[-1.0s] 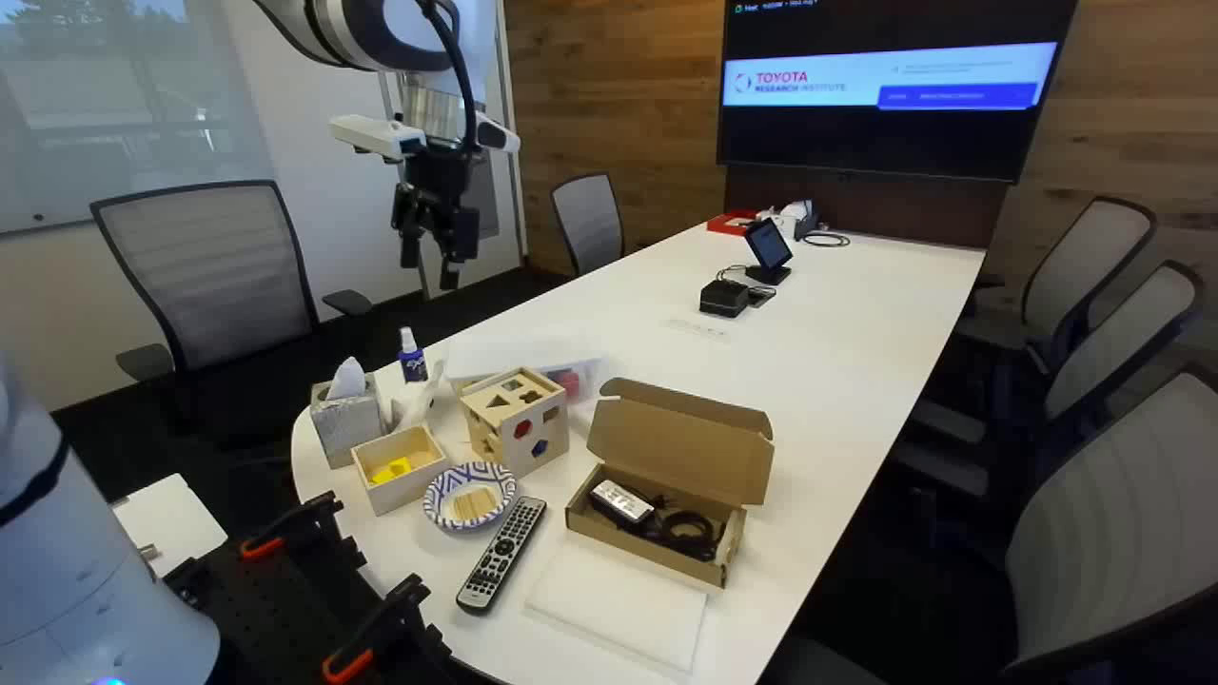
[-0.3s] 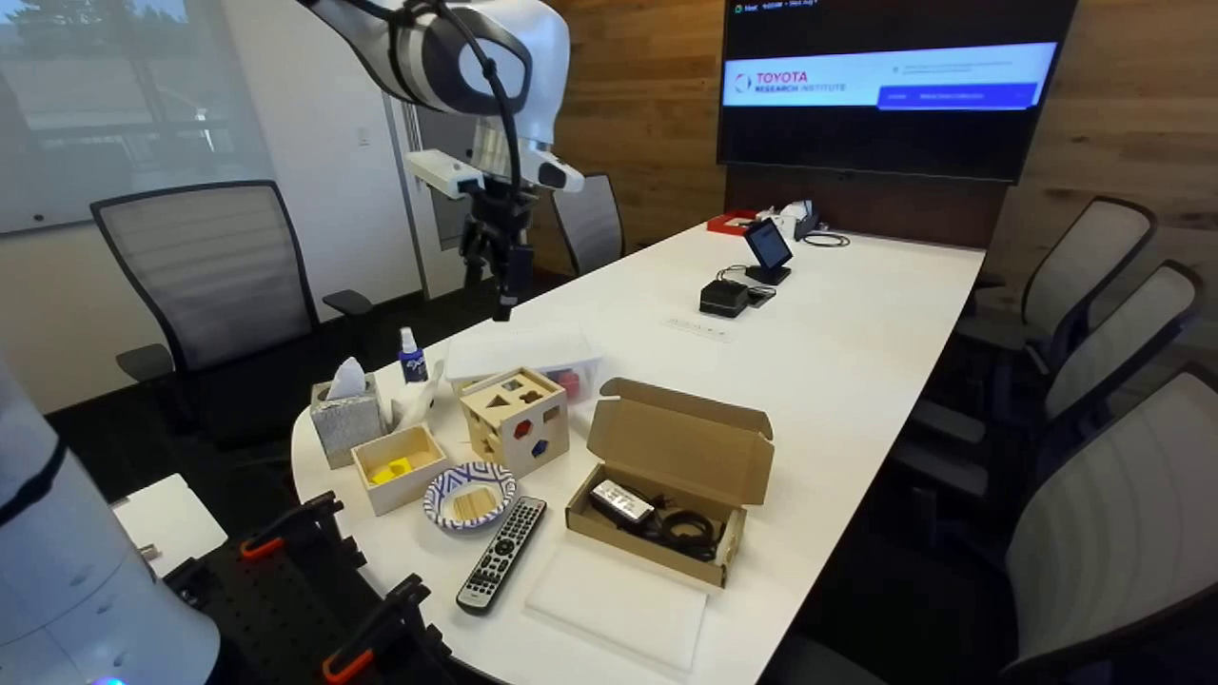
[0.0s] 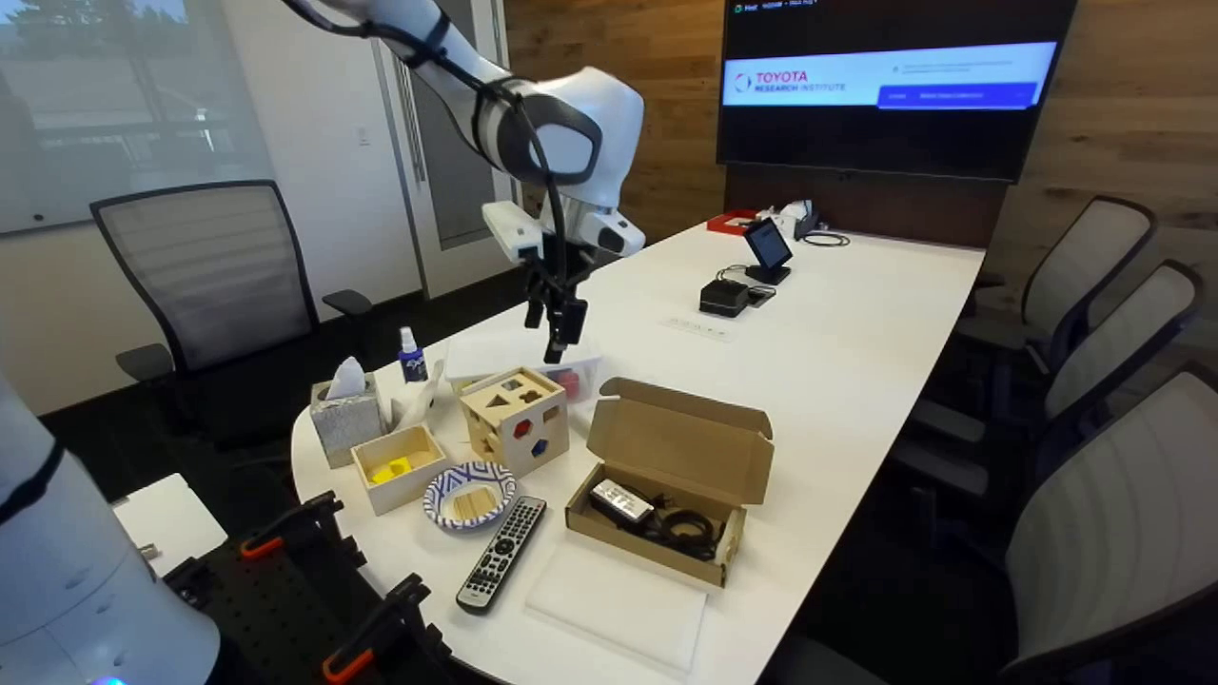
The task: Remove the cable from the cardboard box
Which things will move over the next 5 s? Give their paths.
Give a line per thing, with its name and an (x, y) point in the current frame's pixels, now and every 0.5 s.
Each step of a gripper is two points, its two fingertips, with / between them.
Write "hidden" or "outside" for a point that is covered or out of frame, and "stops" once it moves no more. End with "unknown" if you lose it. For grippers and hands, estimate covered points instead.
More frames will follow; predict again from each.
black power adapter with cable: (653, 519) (653, 519) (653, 519) (653, 519) (653, 519) (653, 519) (653, 519) (653, 519) (655, 518) (654, 501) (644, 462)
gripper: (552, 362)/(533, 330) (562, 423)/(561, 387) (559, 460)/(577, 426) (572, 491)/(598, 458) (589, 500)/(617, 468) (608, 511)/(634, 480) (621, 523)/(645, 491) (625, 529)/(645, 502) (628, 527)/(644, 506) (631, 510)/(646, 489) (624, 466)/(642, 446)

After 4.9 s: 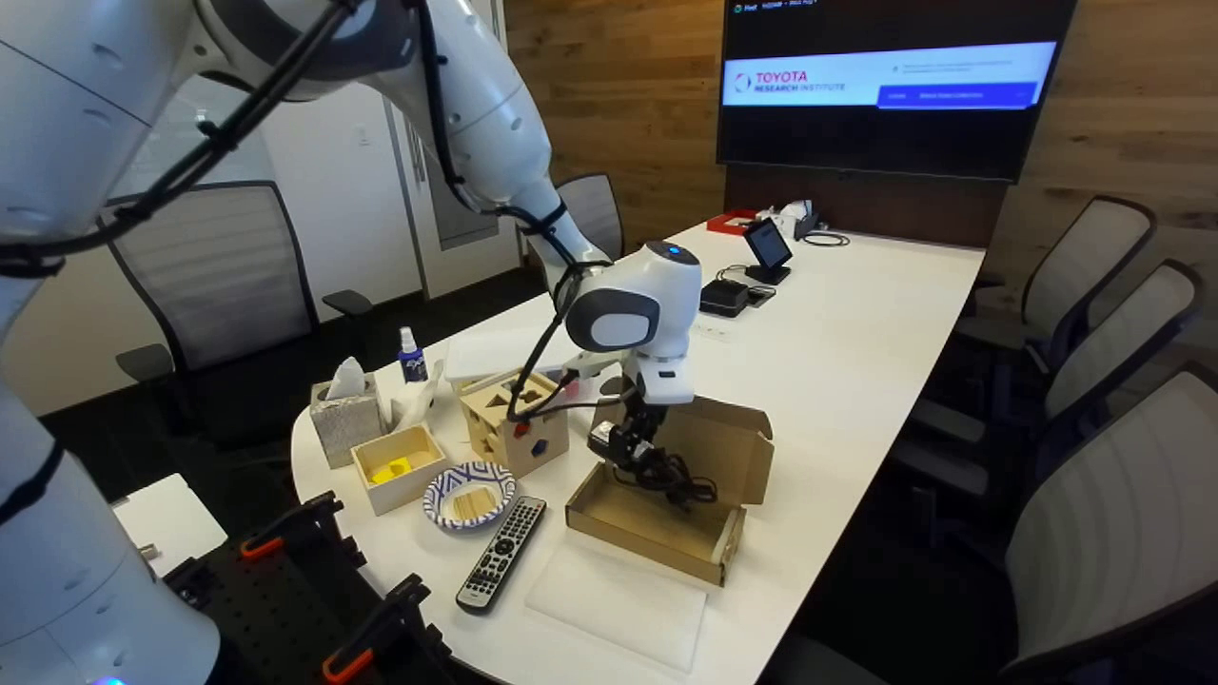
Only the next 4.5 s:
black power adapter with cable: (649, 464) (613, 448) (569, 487) (596, 535) (622, 569) (628, 565) (634, 561) stops
gripper: (626, 472)/(644, 452) (585, 448)/(611, 431) (537, 485)/(570, 469) (561, 536)/(593, 517) (590, 569)/(615, 548) (595, 583)/(617, 561) (597, 579)/(631, 543) (598, 532)/(632, 494) (594, 450)/(624, 413) (583, 405)/(612, 370)

